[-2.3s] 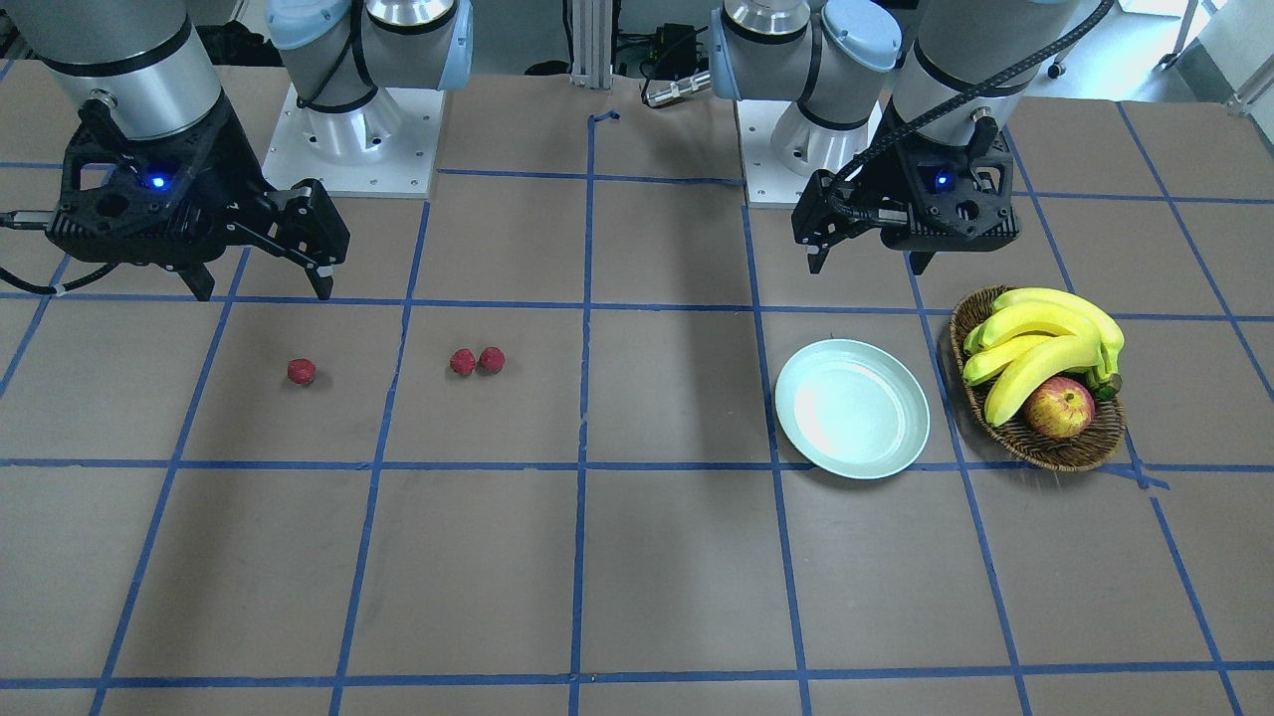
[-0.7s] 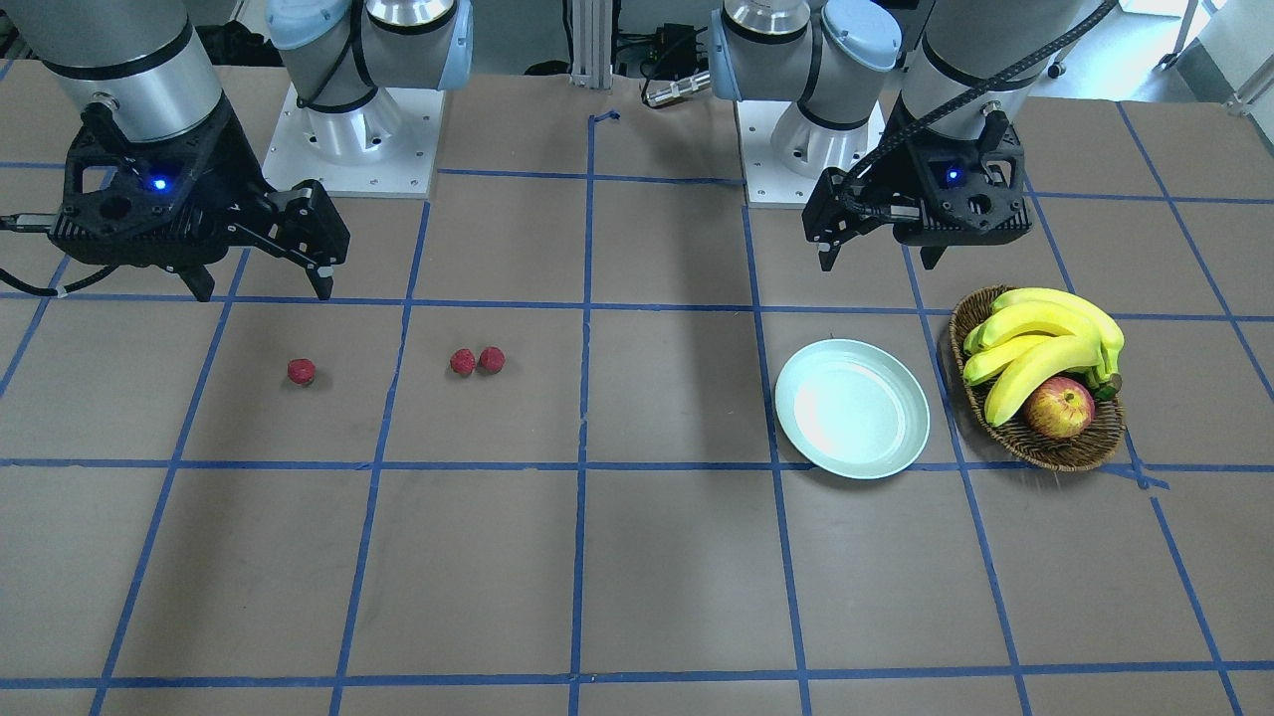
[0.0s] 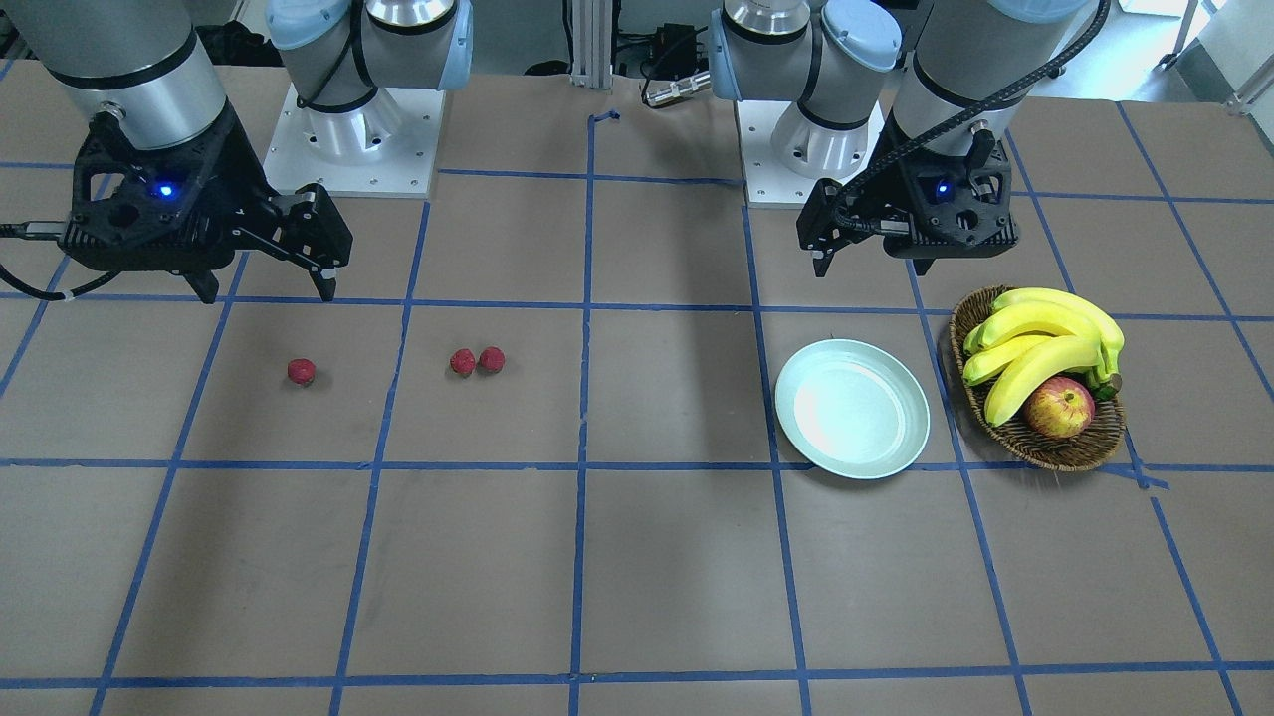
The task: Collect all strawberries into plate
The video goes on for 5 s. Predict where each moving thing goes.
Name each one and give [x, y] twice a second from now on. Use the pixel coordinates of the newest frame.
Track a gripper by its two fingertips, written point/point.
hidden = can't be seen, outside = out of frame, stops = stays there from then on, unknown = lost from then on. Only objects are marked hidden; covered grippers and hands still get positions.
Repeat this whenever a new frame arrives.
red strawberry: [301, 370] [301, 370] [301, 370] [301, 370] [299, 370] [295, 372] [334, 373] [386, 375] hidden hidden hidden
robot's left gripper: [913, 269]/[823, 272] [917, 268]/[827, 272] [916, 269]/[826, 273] [908, 272]/[820, 276] [903, 274]/[817, 278] [905, 273]/[818, 277] [901, 285]/[816, 289] [902, 301]/[817, 305] [898, 301]/[814, 304] [886, 303]/[804, 307] [860, 311]/[782, 312]
robot's right gripper: [327, 296]/[219, 297] [359, 325]/[266, 329] [351, 341]/[275, 345] [335, 349]/[267, 355] [333, 376]/[269, 378] [323, 378]/[278, 380] [309, 378]/[284, 379] [366, 393]/[339, 392] [515, 373]/[489, 374] [604, 363]/[580, 367] [622, 354]/[596, 359]

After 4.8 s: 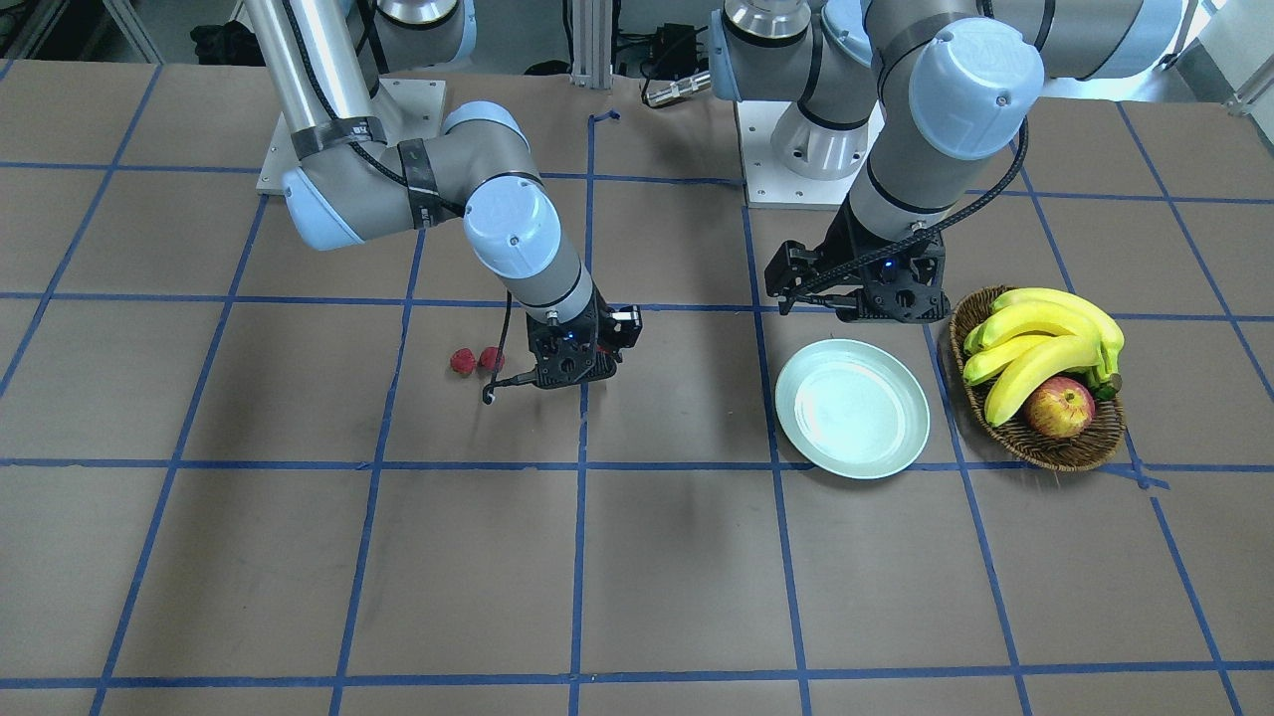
robot's left gripper: [865, 308]/[786, 309] [859, 313]/[782, 313] [819, 322]/[744, 320] [727, 356]/[656, 348] [676, 362]/[610, 350] [669, 361]/[606, 349] [667, 363]/[605, 350] [668, 361]/[605, 349] [668, 364]/[605, 352] [665, 373]/[599, 359] [665, 374]/[599, 360]
robot's right gripper: [618, 358]/[595, 363] [632, 348]/[590, 357] [576, 354]/[506, 360] [527, 346]/[460, 346] [529, 348]/[469, 347] [539, 351]/[483, 350] [535, 356]/[482, 356] [521, 364]/[471, 363] [509, 364]/[483, 363] stops

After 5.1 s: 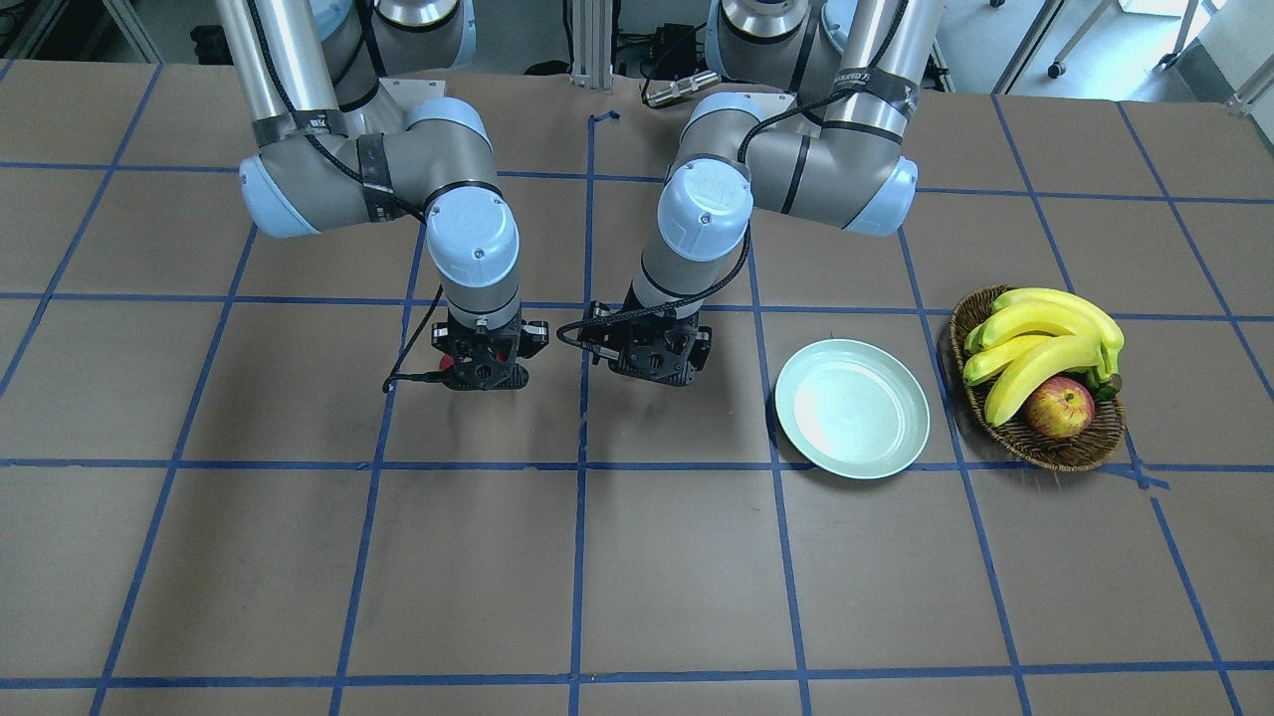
robot's left gripper: [665, 374]/[598, 361] [665, 375]/[598, 361] [665, 374]/[599, 360] [665, 374]/[599, 360] [665, 374]/[599, 360] [666, 373]/[599, 359] [662, 373]/[602, 361] [639, 371]/[623, 368] [636, 366]/[629, 365] [668, 362]/[613, 352] [673, 360]/[611, 349]
robot's right gripper: [509, 364]/[485, 364] [509, 364]/[486, 364] [509, 365]/[486, 366] [509, 370]/[485, 370] [494, 366]/[469, 365] [482, 326]/[454, 326] [466, 307]/[436, 307] stops

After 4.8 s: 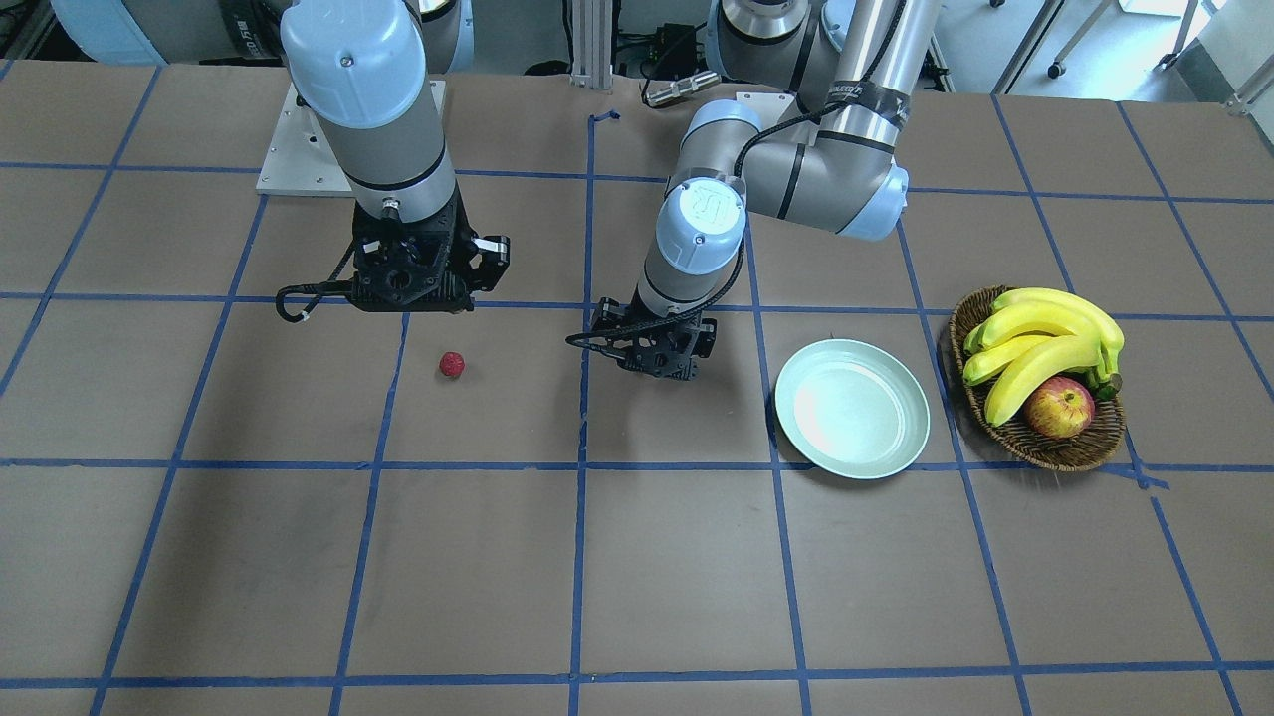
robot's left gripper: [674, 359]/[611, 348] [662, 361]/[618, 353] [651, 362]/[627, 357] [689, 368]/[663, 365] [823, 409]/[796, 408] [895, 413]/[871, 416] [898, 402]/[874, 405] [967, 397]/[902, 407] [1023, 367]/[950, 384] [1006, 350]/[930, 366] [870, 357]/[791, 362]
robot's right gripper: [469, 305]/[440, 305] [471, 305]/[441, 305] [472, 305]/[442, 305] [473, 306]/[443, 307] [482, 307]/[454, 308] [581, 337]/[554, 340] [633, 374]/[609, 380] [629, 374]/[606, 379] [636, 367]/[592, 377] [585, 356]/[514, 368] [486, 344]/[418, 353]

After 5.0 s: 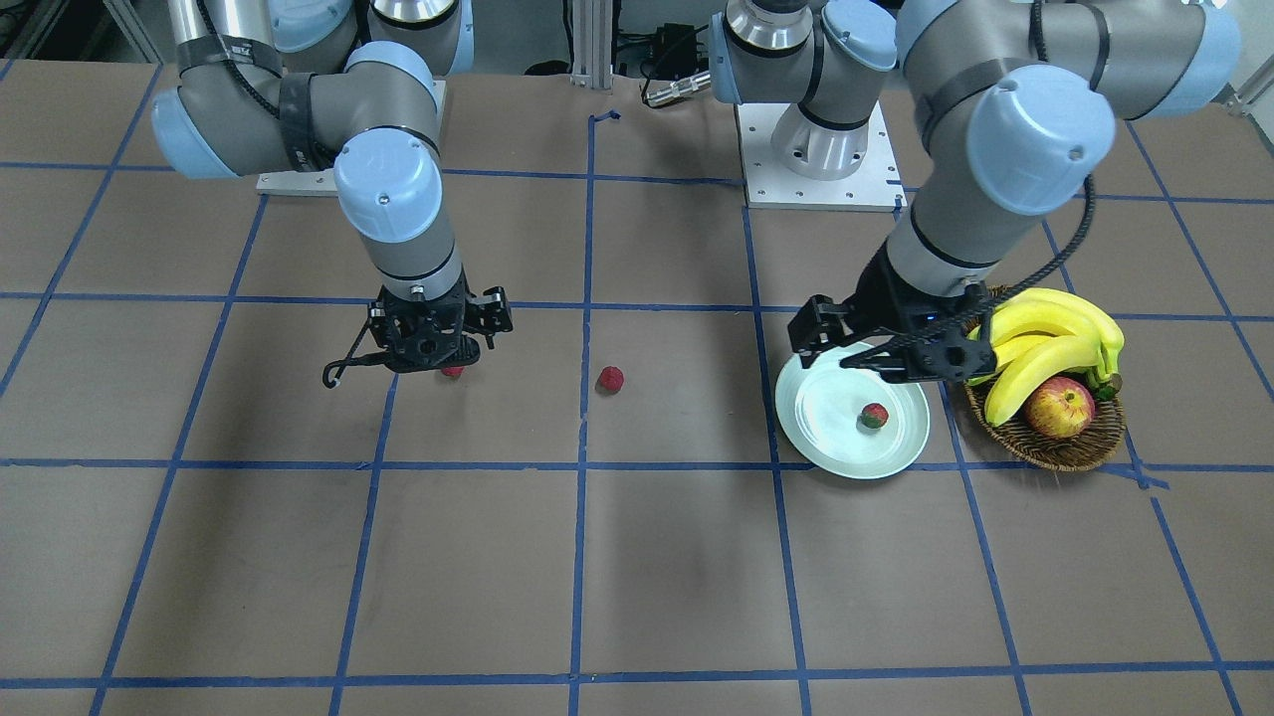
red strawberry: [611, 380] [611, 380] [611, 380] hidden hidden hidden hidden hidden hidden [862, 414] hidden
red strawberry: [452, 364] [452, 364] [452, 364] hidden hidden [470, 370] [527, 369] [583, 368] [612, 373] [622, 383] [625, 386]
robot's left gripper: [885, 355]/[806, 362] [743, 383]/[671, 379] [672, 388]/[604, 377] [651, 384]/[588, 372] [644, 380]/[586, 368] [623, 381]/[599, 376] [653, 398]/[629, 394] [790, 424]/[764, 422] [877, 424]/[853, 421] [869, 411]/[847, 408] [891, 414]/[837, 407]
robot's right gripper: [492, 345]/[422, 353] [475, 351]/[413, 357] [491, 365]/[433, 370] [483, 367]/[436, 370] [471, 370]/[447, 372] [483, 376]/[459, 378] [511, 373]/[486, 374] [582, 364]/[558, 367] [644, 376]/[621, 381] [636, 385]/[610, 389] [631, 371]/[563, 384]

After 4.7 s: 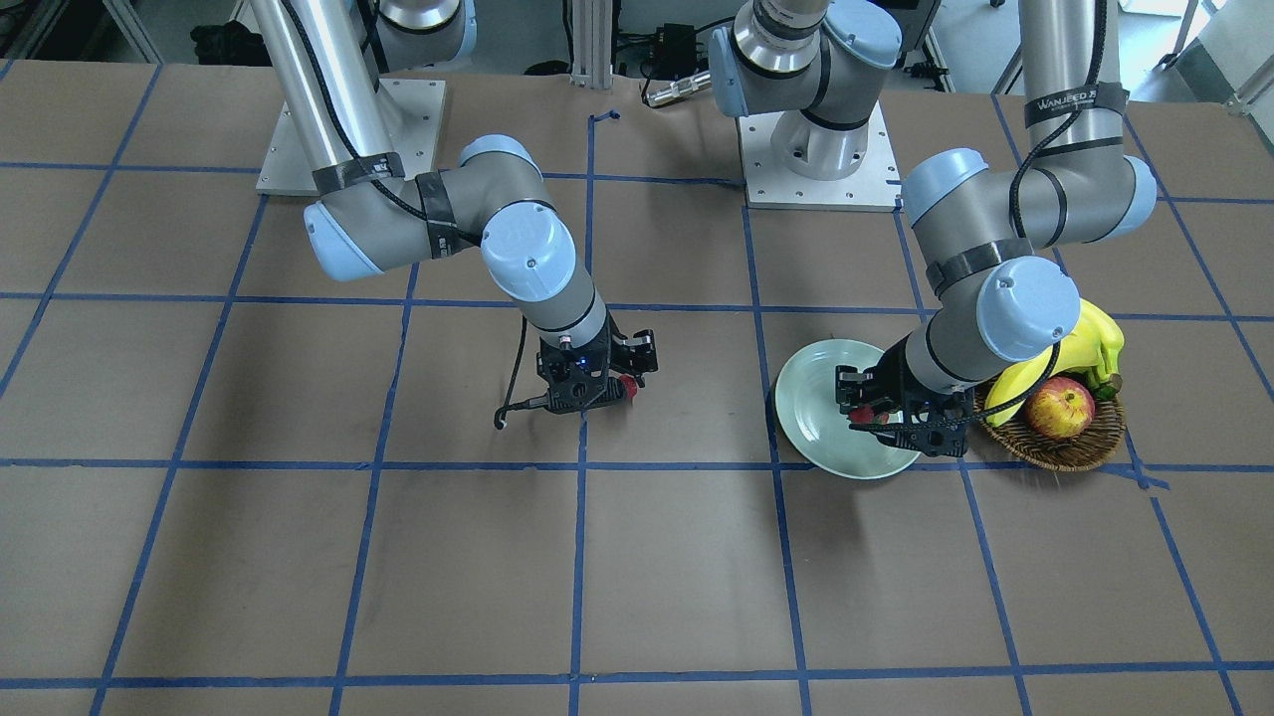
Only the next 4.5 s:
red strawberry: [862, 414] hidden hidden hidden hidden [812, 374] [812, 374] [812, 374] hidden hidden
robot's left gripper: [868, 411]/[845, 407] [904, 415]/[835, 405] [814, 401]/[745, 397] [662, 386]/[593, 377] [641, 396]/[577, 385] [648, 399]/[587, 389] [648, 392]/[591, 383] [643, 390]/[596, 383] [630, 393]/[607, 389] [702, 405]/[676, 402]
robot's right gripper: [640, 383]/[596, 391] [605, 367]/[533, 379] [462, 339]/[375, 356] [350, 311]/[242, 322] [324, 279]/[208, 285] [334, 230]/[221, 236] [326, 222]/[209, 227] [325, 231]/[210, 229] stops

